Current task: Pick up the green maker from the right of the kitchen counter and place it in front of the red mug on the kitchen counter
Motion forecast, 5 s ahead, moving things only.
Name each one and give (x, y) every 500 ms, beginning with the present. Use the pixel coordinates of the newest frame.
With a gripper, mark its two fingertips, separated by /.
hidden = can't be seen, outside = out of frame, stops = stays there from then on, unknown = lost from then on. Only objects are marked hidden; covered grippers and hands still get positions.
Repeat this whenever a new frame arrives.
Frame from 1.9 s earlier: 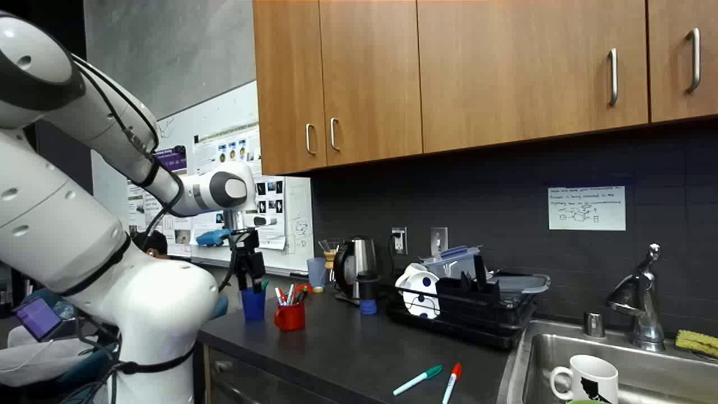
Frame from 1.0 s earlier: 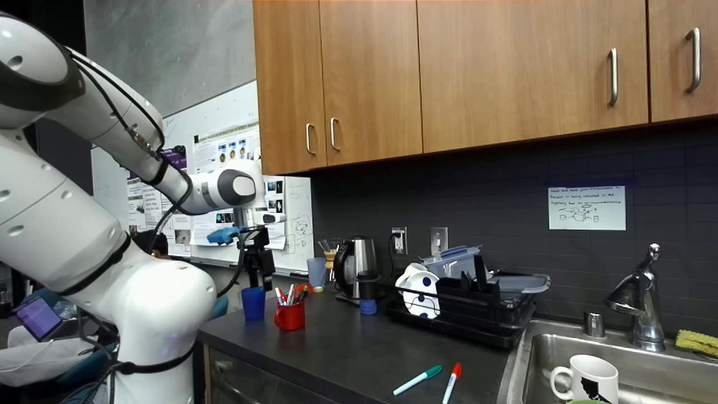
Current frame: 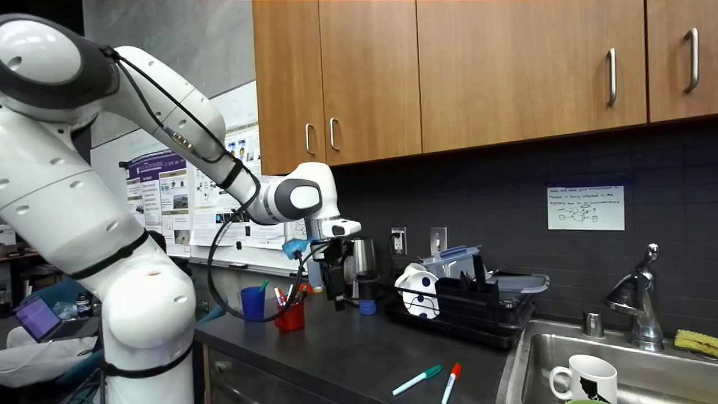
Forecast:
gripper: (340, 309)/(332, 300) (340, 309)/(331, 299) (370, 315)/(357, 308) (413, 338)/(392, 328) (425, 347)/(402, 336) (423, 358)/(400, 346) (422, 378)/(397, 363) (422, 391)/(396, 373) (424, 389)/(400, 372) (415, 379)/(405, 373) (413, 376)/(409, 374)

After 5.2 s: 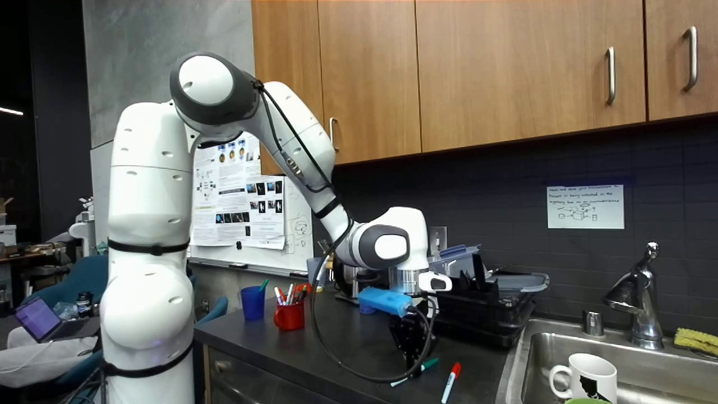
green marker: (415, 373) (403, 341) (400, 335) (399, 336) (378, 303) (341, 267) (300, 257) (273, 262) (256, 274) (251, 285) (249, 288)
gripper: (417, 375)/(413, 373) (409, 345)/(406, 344) (402, 339)/(398, 338) (402, 339)/(398, 338) (390, 307)/(387, 307) (345, 267)/(342, 267) (302, 258)/(298, 259) (274, 266)/(270, 267) (260, 278)/(256, 279) (255, 290)/(251, 292) (255, 291)/(251, 292)

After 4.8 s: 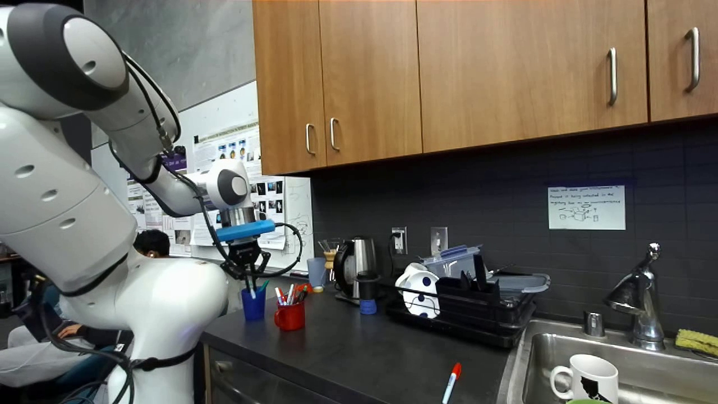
green marker: (250, 287) (247, 288) (239, 298) (242, 308) (249, 315) (252, 321) (252, 324) (252, 326) stops
gripper: (255, 291)/(251, 292) (253, 292)/(249, 293) (242, 302)/(238, 303) (245, 311)/(241, 312) (253, 316)/(249, 317) (257, 322)/(253, 323) (258, 324)/(252, 326) (266, 320)/(244, 325) (267, 305)/(238, 313) (274, 286)/(244, 293) (292, 269)/(263, 273)

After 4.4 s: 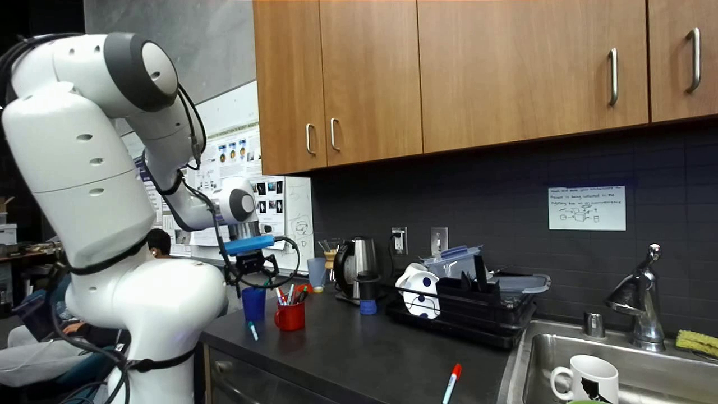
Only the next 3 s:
gripper: (271, 290)/(242, 297) (288, 272)/(258, 277) (303, 260)/(276, 263) (307, 256)/(282, 259) stops

